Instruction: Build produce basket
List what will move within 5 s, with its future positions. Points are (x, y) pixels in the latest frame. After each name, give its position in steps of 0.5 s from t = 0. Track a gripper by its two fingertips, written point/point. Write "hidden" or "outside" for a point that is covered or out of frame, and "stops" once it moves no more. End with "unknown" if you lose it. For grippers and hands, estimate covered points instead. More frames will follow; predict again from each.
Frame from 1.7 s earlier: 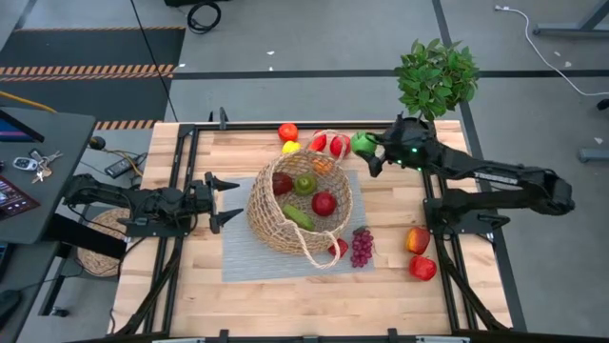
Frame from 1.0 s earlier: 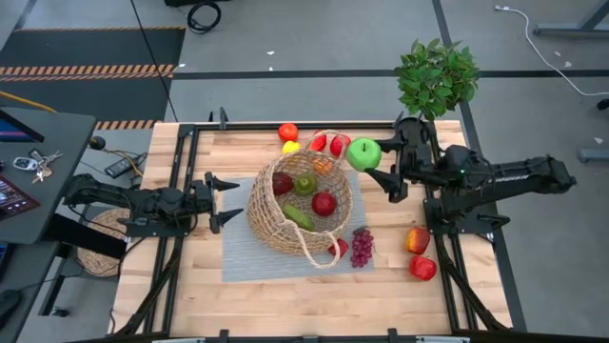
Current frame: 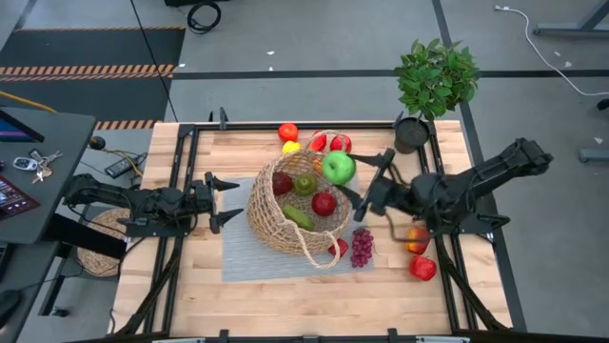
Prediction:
green apple: (338, 168) (328, 179) (321, 182) (320, 162) (311, 175) (302, 190) (299, 199) (304, 199) (304, 201) (300, 205) (300, 205)
robot's right gripper: (334, 183)/(346, 156) (321, 200)/(325, 182) (319, 198)/(325, 178) (314, 170)/(332, 151) (308, 181)/(319, 167) (300, 199)/(311, 182) (287, 205)/(297, 183) (303, 211)/(309, 189) (303, 209)/(309, 185) (304, 204)/(312, 179) (312, 194)/(321, 167)

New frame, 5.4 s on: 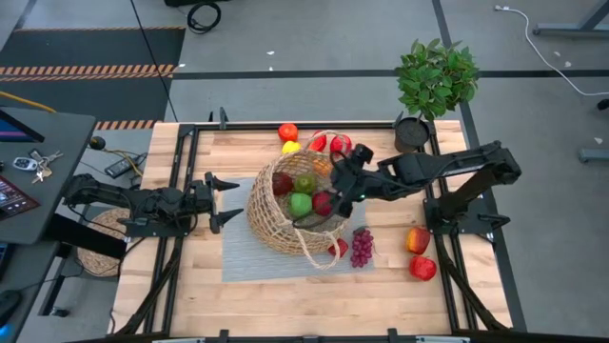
robot's right gripper: (326, 191)/(337, 165) (344, 186)/(357, 162) (358, 185)/(372, 163) (364, 192)/(377, 171) (365, 202)/(377, 181) (370, 216)/(380, 196) (372, 229)/(382, 209) (367, 238)/(377, 215) (371, 249)/(379, 225) (374, 254)/(380, 229) (379, 266)/(386, 243)

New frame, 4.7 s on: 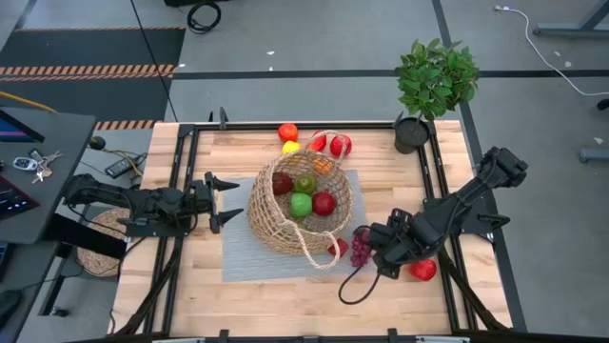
small red apple: (338, 248) (338, 248) (338, 248) (338, 247) (339, 246) (341, 244) (349, 239) (357, 234) (364, 222) (368, 185) (371, 148)
robot's right gripper: (381, 259)/(387, 235) (370, 273)/(377, 249) (354, 280)/(360, 254) (342, 270)/(351, 248) (340, 257)/(349, 236) (337, 255)/(345, 236) (339, 255)/(345, 240) (343, 261)/(347, 244) (368, 229)/(372, 212) (377, 166)/(389, 152) (370, 150)/(379, 134)

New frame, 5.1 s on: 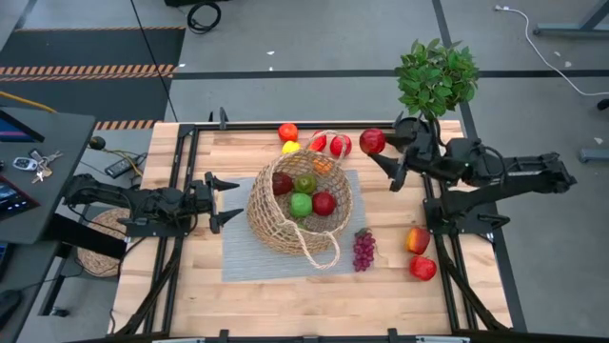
small red apple: (372, 141) (360, 144) (346, 160) (330, 169) (326, 173) (326, 177) (328, 181) (324, 186) (305, 179) (297, 179) (294, 184)
robot's right gripper: (368, 153)/(374, 136) (354, 155)/(359, 139) (344, 174)/(347, 155) (329, 181)/(333, 160) (324, 185)/(328, 164) (327, 191)/(329, 168) (331, 191)/(327, 172) (329, 193)/(326, 173) (297, 191)/(299, 172) stops

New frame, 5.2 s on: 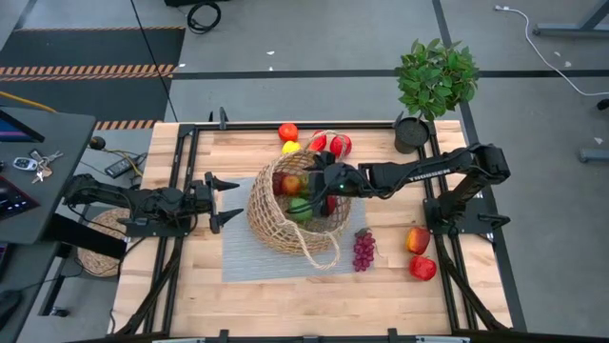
green apple: (300, 210) (302, 218) (304, 221) stops
small red apple: (291, 185) (290, 195) stops
red and yellow apple: (417, 240) (417, 240) (417, 240) (417, 240) (417, 240) (417, 240) (415, 242) (409, 248) (410, 251) (412, 251) (399, 232)
robot's right gripper: (300, 196)/(304, 170) (310, 189)/(315, 161) (355, 196)/(362, 173) (368, 211)/(377, 189) (373, 220)/(383, 199) (395, 238)/(409, 221) (411, 246)/(432, 233) (395, 245)/(414, 232) (399, 252)/(418, 238) (401, 253)/(416, 240) (389, 239)/(405, 225)

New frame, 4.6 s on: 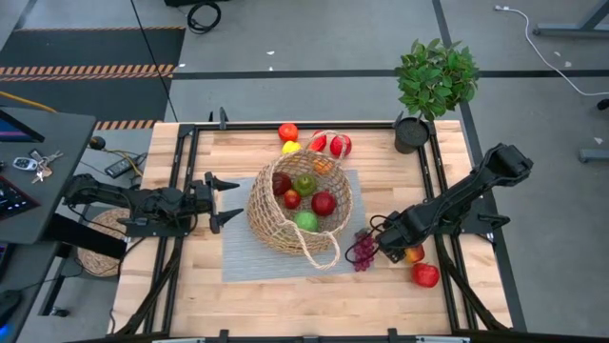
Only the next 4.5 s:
red and yellow apple: (412, 251) (395, 227) (383, 203) (376, 183) (362, 171) (344, 168) (324, 174) (308, 174) stops
robot's right gripper: (401, 253)/(416, 240) (385, 234)/(400, 219) (372, 208)/(386, 192) (367, 192)/(380, 171) (351, 178)/(362, 152) (339, 182)/(343, 153) (314, 184)/(315, 160) (302, 183)/(303, 161) (298, 186)/(301, 161) (297, 182)/(302, 155)

